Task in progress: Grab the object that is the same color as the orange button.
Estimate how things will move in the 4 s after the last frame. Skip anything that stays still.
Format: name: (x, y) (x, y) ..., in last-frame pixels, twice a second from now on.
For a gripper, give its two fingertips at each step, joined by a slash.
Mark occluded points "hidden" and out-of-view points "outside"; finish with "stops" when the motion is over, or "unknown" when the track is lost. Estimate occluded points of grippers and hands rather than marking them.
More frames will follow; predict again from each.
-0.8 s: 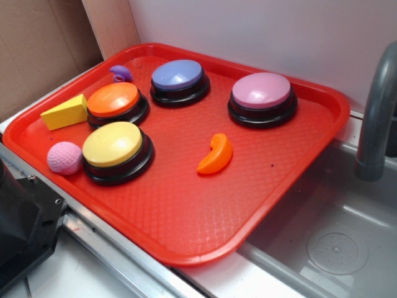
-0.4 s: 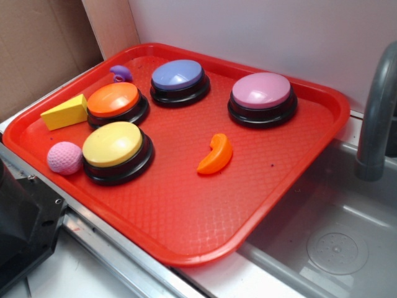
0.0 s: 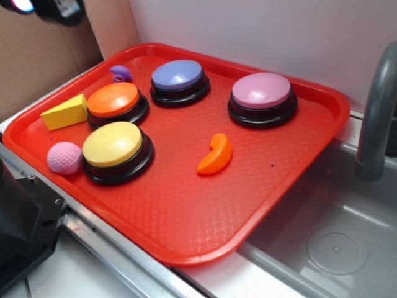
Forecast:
orange toy fruit slice: (217, 155) (217, 155) (217, 155) (217, 155) (218, 155) (222, 156) (216, 137) (192, 87) (169, 37)
robot's right gripper: (36, 18)/(69, 25) (136, 77)/(178, 88) (190, 125)/(239, 140) (206, 149)/(255, 164) (206, 166)/(252, 182) (218, 171)/(247, 181) (216, 168)/(240, 177) (201, 135)/(226, 141) (166, 55)/(192, 56)

